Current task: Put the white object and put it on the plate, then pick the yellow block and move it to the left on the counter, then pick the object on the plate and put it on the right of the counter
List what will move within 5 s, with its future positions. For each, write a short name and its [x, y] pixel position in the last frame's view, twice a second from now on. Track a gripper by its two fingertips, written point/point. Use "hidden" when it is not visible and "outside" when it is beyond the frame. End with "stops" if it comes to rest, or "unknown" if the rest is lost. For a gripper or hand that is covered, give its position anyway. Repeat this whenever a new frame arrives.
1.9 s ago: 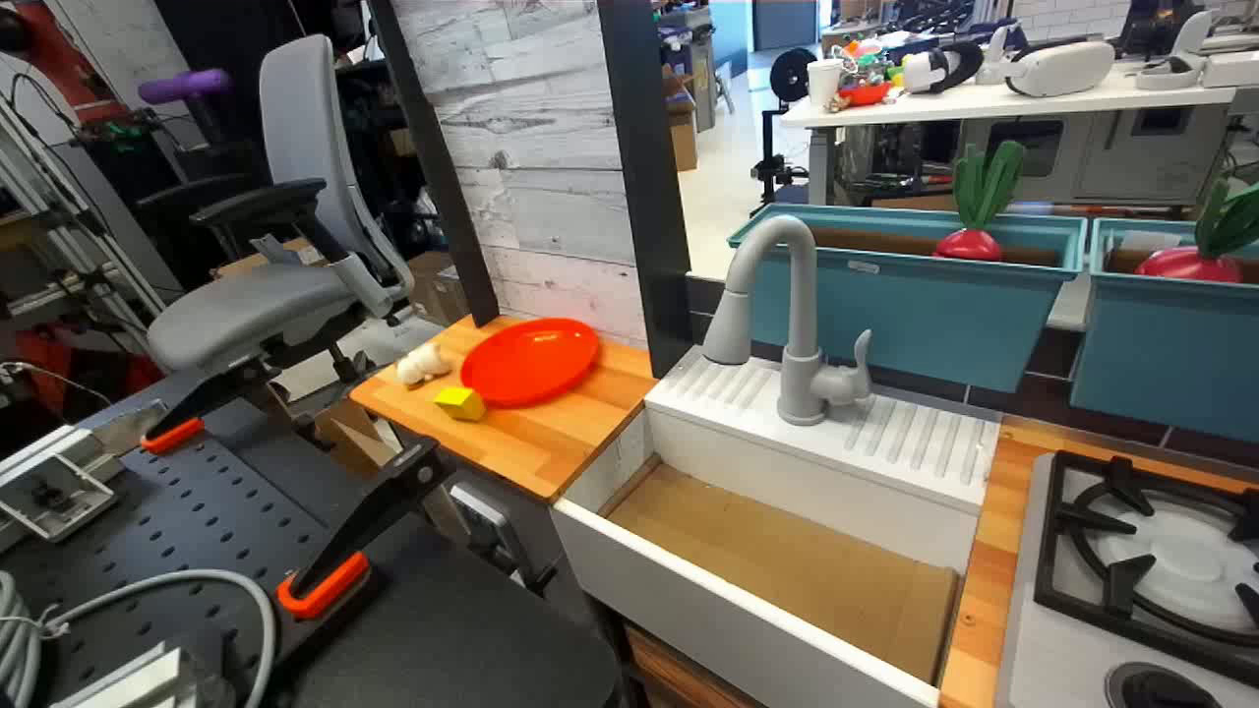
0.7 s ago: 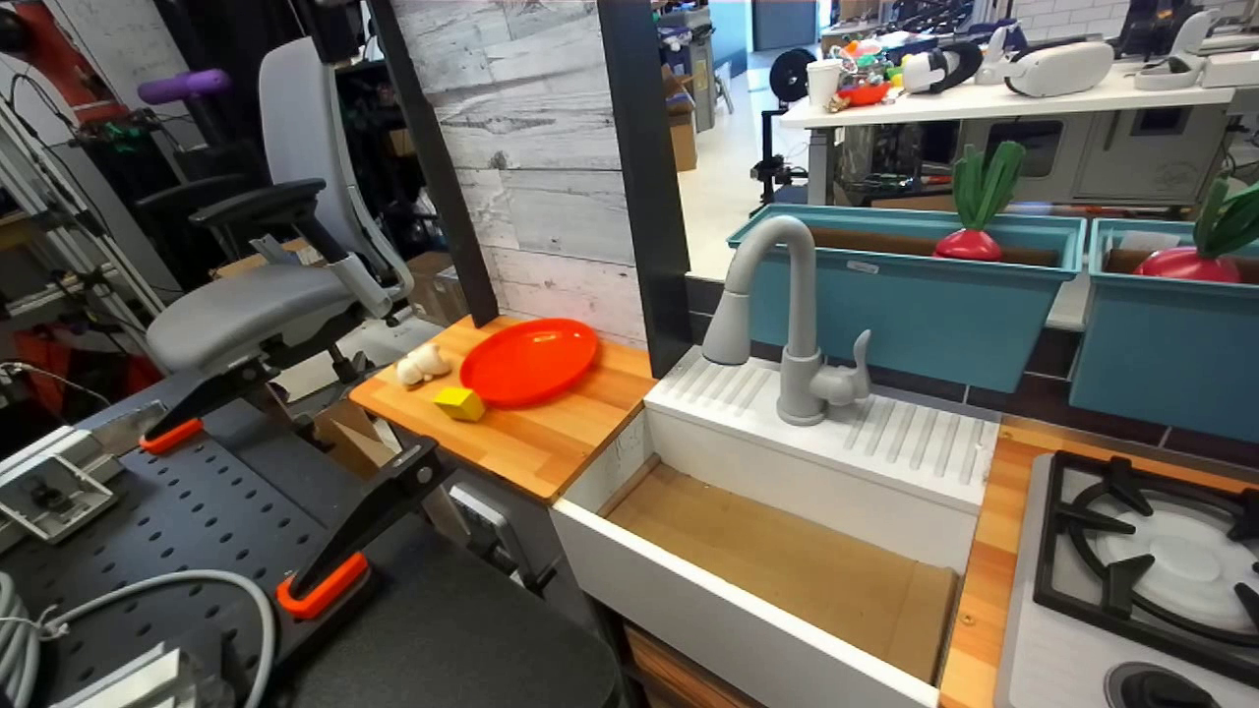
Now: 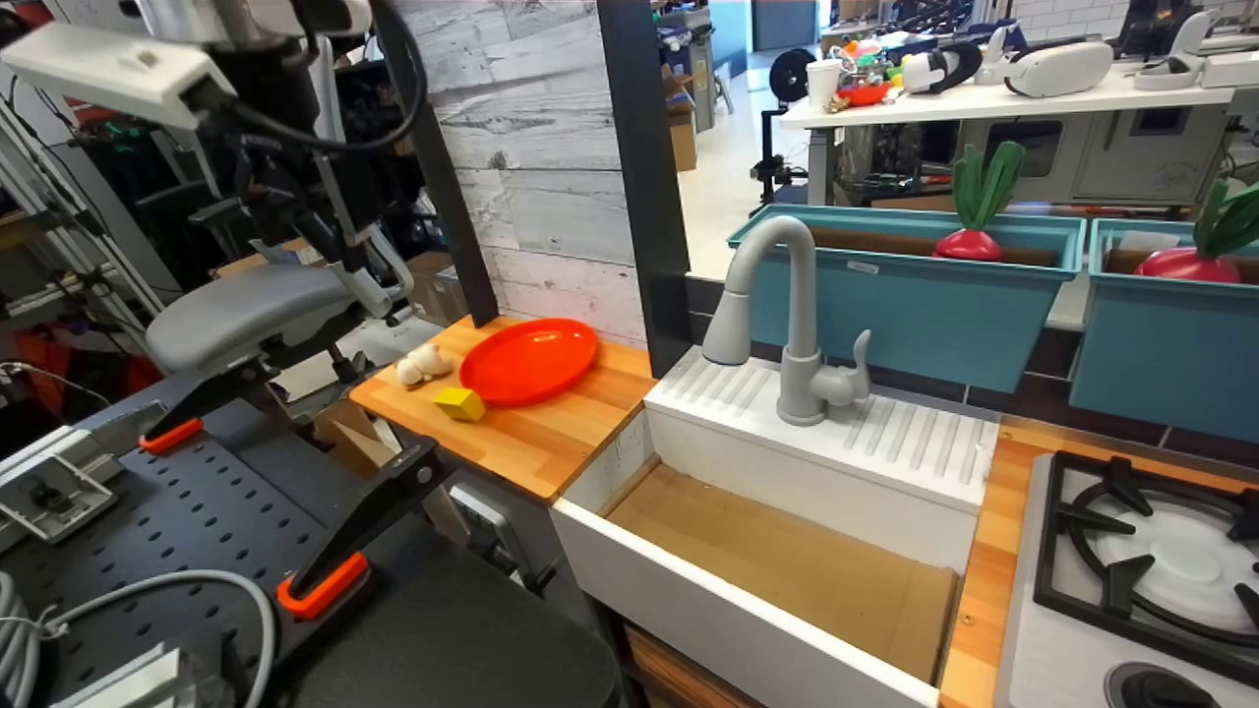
white plush toy: [423, 366] [423, 366] [423, 366] [423, 366] [425, 366] [427, 334] [457, 314] [509, 321] [523, 340] [523, 357] [523, 360]
gripper: [356, 264]/[281, 242] [395, 320]/[334, 297] [430, 372]/[375, 350] [436, 383]/[394, 367] [427, 378]/[413, 372] [401, 352]/[391, 349] [459, 320]/[449, 316] [509, 336]/[499, 332] [523, 353]/[514, 349] [522, 370]/[504, 362] [529, 361]/[483, 343]

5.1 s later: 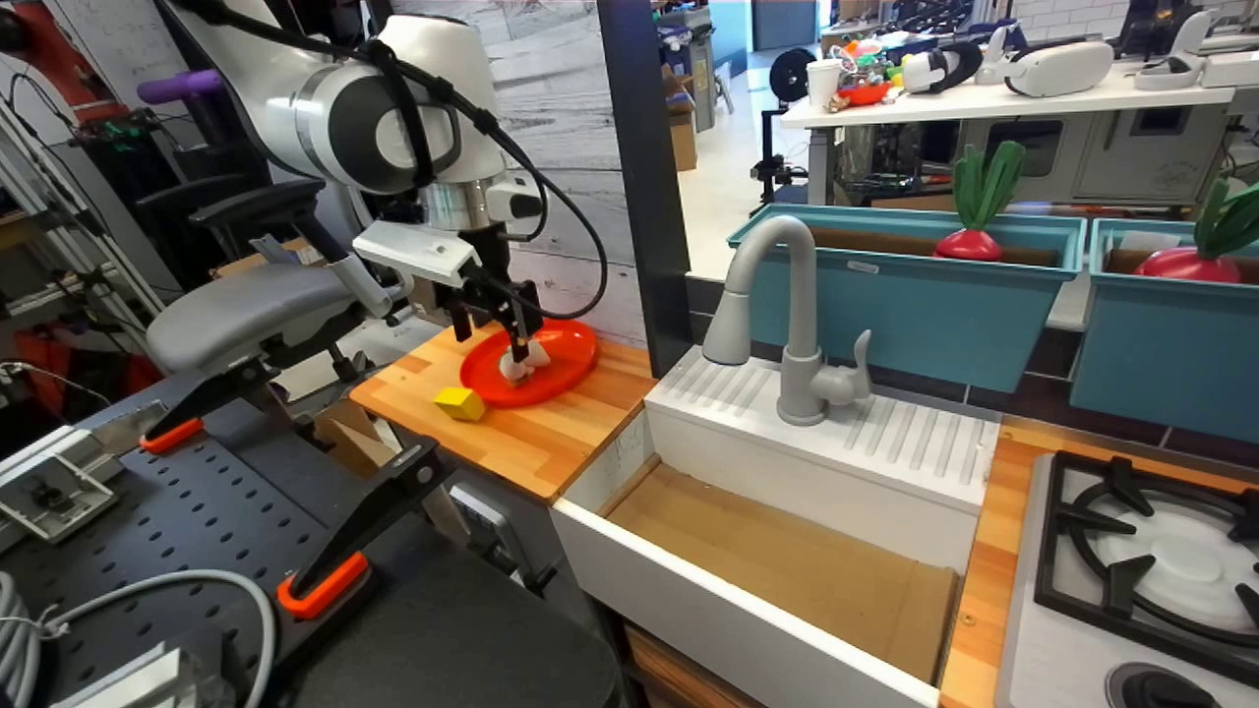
yellow block: [460, 403] [460, 403] [460, 403] [460, 403] [460, 402] [459, 402] [443, 391] [416, 353] [407, 336] [420, 344] [433, 350]
gripper: [520, 358]/[468, 341] [471, 376]/[410, 365] [476, 394]/[410, 393] [487, 395]/[422, 396] [482, 413]/[432, 414] [476, 416]/[444, 416] [455, 404]/[423, 404] [430, 364]/[397, 365] [421, 347]/[389, 349] [433, 349]/[403, 351] [444, 361]/[415, 363]

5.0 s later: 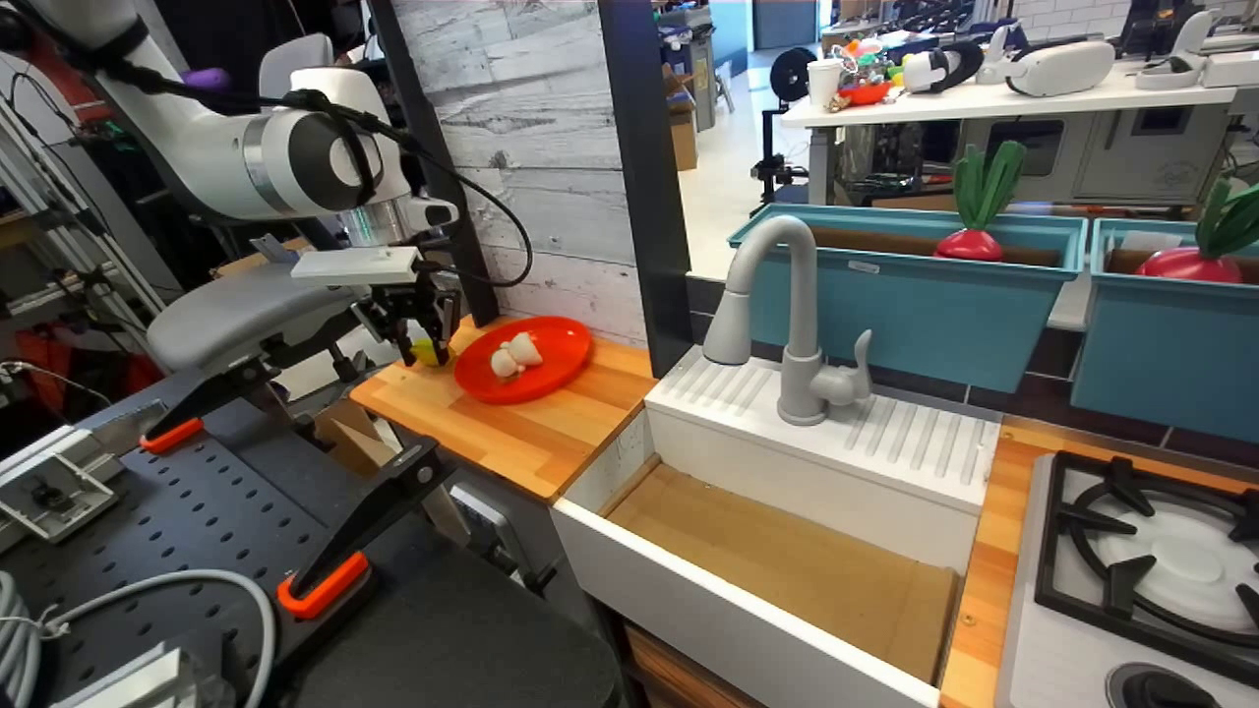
white plush toy: [515, 356] [515, 356] [515, 356] [515, 356] [515, 356] [516, 356] [519, 347] [528, 349] [546, 371] [555, 395] [555, 411]
gripper: [444, 361]/[415, 363] [454, 342]/[400, 345] [474, 316]/[415, 320] [521, 326]/[461, 325] [537, 345]/[479, 340] [534, 370]/[492, 366] [523, 364]/[511, 362] [512, 343]/[505, 342] [531, 376]/[523, 374] [545, 411]/[537, 407] [549, 427]/[538, 421]

